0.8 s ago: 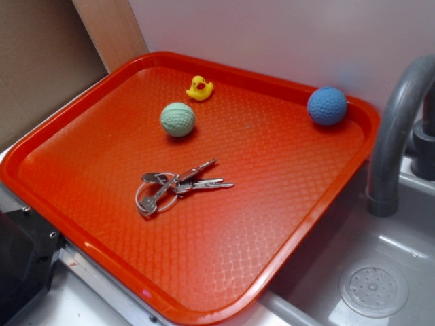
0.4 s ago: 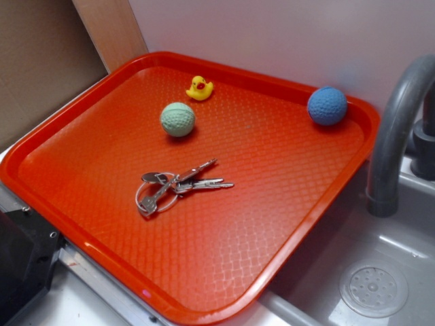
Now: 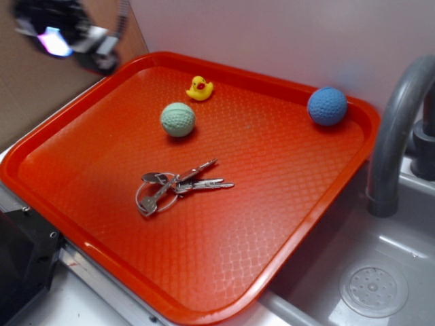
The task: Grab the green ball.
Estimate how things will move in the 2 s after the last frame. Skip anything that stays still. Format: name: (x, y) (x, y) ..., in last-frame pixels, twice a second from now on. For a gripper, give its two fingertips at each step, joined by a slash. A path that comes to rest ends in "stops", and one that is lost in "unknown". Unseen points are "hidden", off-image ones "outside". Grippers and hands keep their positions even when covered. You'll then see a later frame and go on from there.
green dimpled ball: (177, 120) (177, 123) (176, 126) (164, 116) (145, 96)
robot's right gripper: (66, 52)/(105, 64) (160, 88)/(191, 106) (170, 130)/(190, 143) (176, 139)/(190, 149) (141, 105)/(153, 111)

